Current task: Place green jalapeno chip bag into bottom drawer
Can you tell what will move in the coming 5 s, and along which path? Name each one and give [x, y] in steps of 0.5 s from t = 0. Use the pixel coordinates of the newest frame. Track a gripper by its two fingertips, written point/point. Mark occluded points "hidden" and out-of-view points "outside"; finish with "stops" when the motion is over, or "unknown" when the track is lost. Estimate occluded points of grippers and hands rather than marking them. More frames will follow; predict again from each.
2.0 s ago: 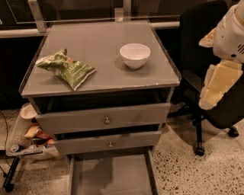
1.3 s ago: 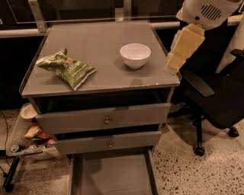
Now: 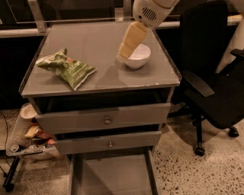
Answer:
robot gripper: [121, 60]/[136, 14] [115, 61]/[131, 16] [96, 63]/[112, 21] [86, 64]/[103, 23] [77, 64]/[94, 25] [68, 66]/[86, 28] [63, 69]/[80, 32] [59, 73]/[76, 36] [55, 75]/[72, 40] [54, 77]/[71, 42] [58, 75]/[69, 51]

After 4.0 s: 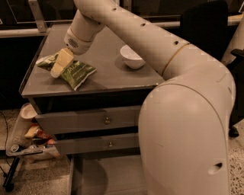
green jalapeno chip bag: [66, 69] [66, 69] [66, 69] [65, 67] [65, 68] [66, 70] [72, 80] [78, 90] [78, 96] [81, 126] [84, 141]
robot gripper: [55, 75]/[72, 40] [54, 77]/[71, 42] [58, 75]/[69, 51] [60, 72]/[65, 60] [60, 72]/[64, 64] [61, 74]/[65, 66] [67, 84]/[71, 76] [72, 95]/[76, 87] [72, 101]/[76, 92] [74, 130]/[78, 122] [77, 145]/[80, 137]

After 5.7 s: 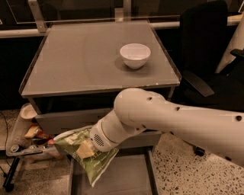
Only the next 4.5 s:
green jalapeno chip bag: [88, 152] [97, 162] [106, 173] [105, 173] [104, 174] [106, 175] [108, 175] stops
robot gripper: [80, 155]/[83, 147] [90, 164]/[92, 157] [100, 173]/[101, 167] [99, 174]/[101, 168] [98, 174]/[100, 168] [102, 174]/[102, 169] [103, 174]/[104, 169] [105, 173]/[105, 168] stops

